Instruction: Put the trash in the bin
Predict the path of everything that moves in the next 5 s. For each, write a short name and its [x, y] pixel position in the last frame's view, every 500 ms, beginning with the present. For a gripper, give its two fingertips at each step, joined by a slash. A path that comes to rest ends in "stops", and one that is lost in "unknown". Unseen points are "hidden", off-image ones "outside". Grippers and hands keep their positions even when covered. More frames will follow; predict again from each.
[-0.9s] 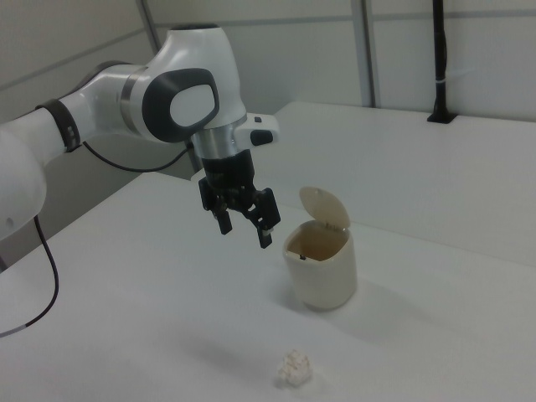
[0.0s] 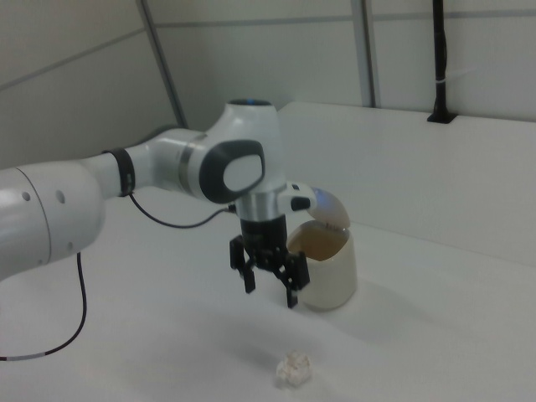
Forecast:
crumpled white paper ball: [294, 369] [294, 370] [295, 371] [296, 371] [301, 369] [303, 332] [306, 294] [302, 247] hidden hidden hidden
gripper: [292, 305]/[254, 292] [311, 361]/[270, 347] [315, 369]/[280, 358] [318, 374]/[288, 366] [321, 372]/[284, 361] [314, 375]/[289, 367] [324, 324]/[302, 318] [320, 230]/[301, 225] [320, 229]/[293, 221] [311, 247]/[277, 235] [269, 256]/[232, 245]

